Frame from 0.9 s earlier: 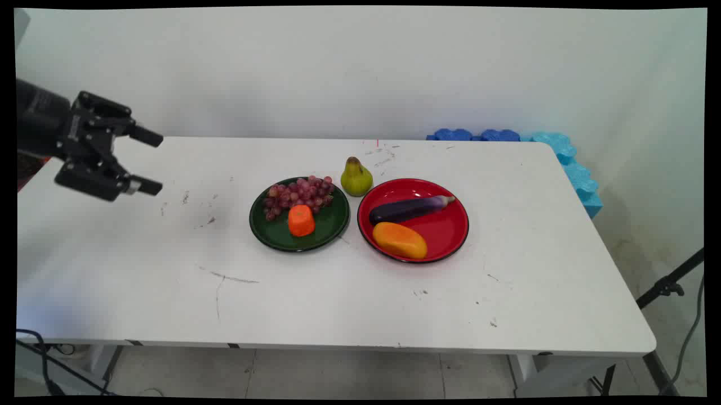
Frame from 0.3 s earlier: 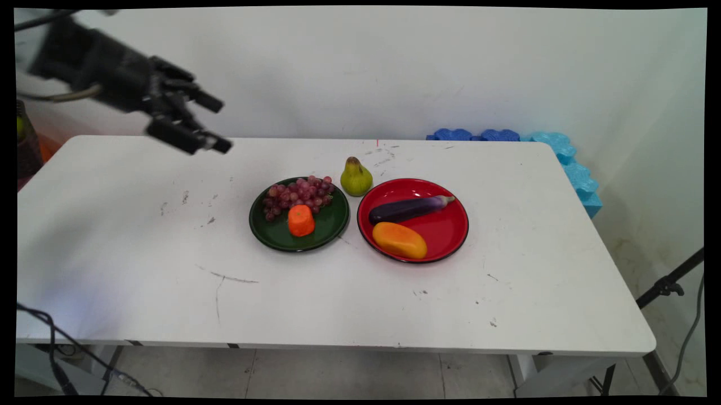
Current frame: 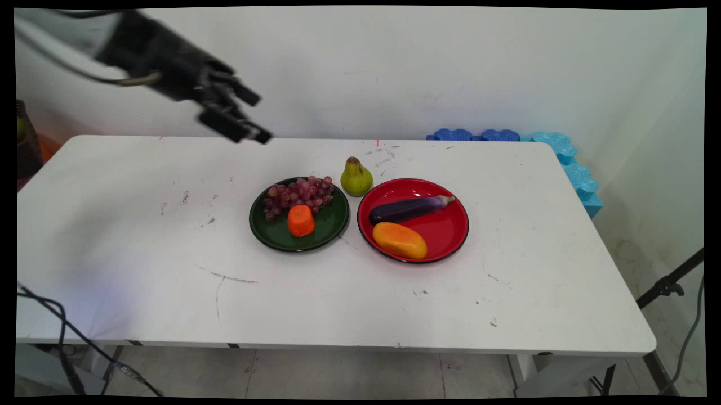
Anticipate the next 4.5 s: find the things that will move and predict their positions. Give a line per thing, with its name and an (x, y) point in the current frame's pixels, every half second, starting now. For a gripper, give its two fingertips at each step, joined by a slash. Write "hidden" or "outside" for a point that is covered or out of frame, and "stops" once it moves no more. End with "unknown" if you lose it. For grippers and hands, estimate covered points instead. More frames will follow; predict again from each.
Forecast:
purple eggplant: (410, 209) (410, 209) (410, 209) (410, 209) (410, 210) (411, 210) (407, 198) (385, 204) (361, 248) (359, 286)
black robot gripper: (269, 138)/(258, 100) (347, 147)/(333, 112) (392, 169)/(382, 144) (416, 201)/(409, 181) (420, 214)/(414, 197) (418, 214)/(415, 201) (412, 202)/(410, 189) (385, 208)/(388, 195) (357, 255)/(365, 241) (354, 294)/(363, 280)

